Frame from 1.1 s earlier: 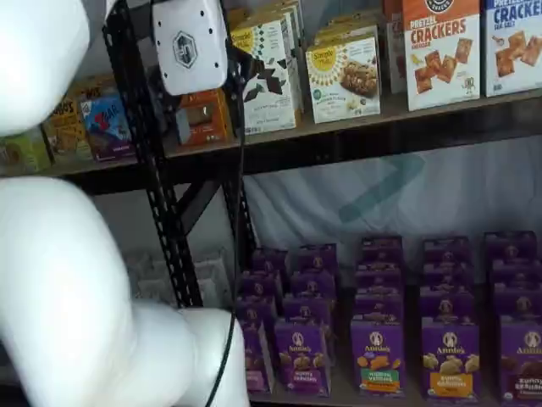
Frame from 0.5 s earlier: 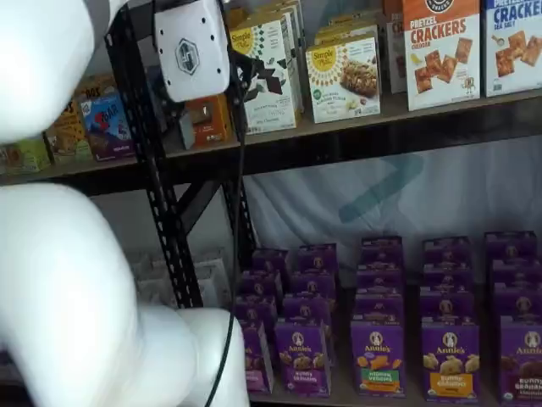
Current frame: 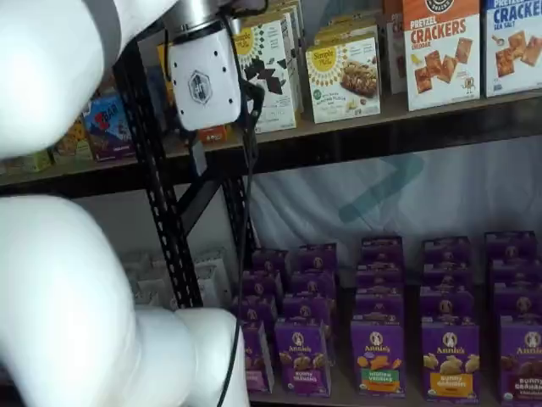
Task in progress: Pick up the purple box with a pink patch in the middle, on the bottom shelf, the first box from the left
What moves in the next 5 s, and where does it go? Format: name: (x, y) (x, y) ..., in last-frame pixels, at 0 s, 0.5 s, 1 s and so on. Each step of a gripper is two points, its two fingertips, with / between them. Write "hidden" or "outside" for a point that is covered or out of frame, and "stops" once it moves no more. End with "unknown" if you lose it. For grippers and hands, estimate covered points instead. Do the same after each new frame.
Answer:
gripper: (202, 167)/(249, 160) (211, 199)/(257, 195) (217, 231)/(259, 228) (215, 258)/(256, 257) (223, 287)/(262, 287) (231, 315)/(268, 315) (231, 340)/(267, 342) (233, 341)/(268, 342) (229, 340)/(262, 341) (224, 344)/(256, 344) (224, 341)/(255, 342)

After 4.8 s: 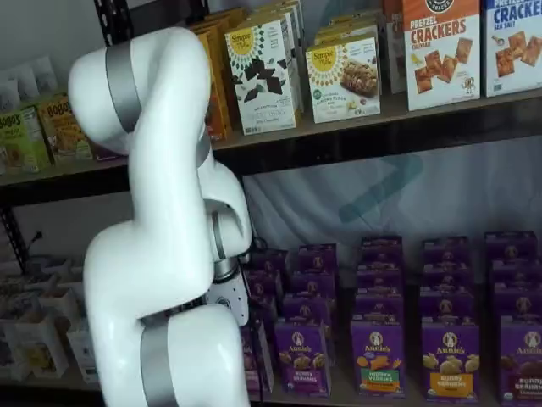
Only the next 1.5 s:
gripper: (224, 342)/(255, 342) (227, 337)/(256, 338) (231, 328)/(260, 329) (233, 316)/(261, 318)

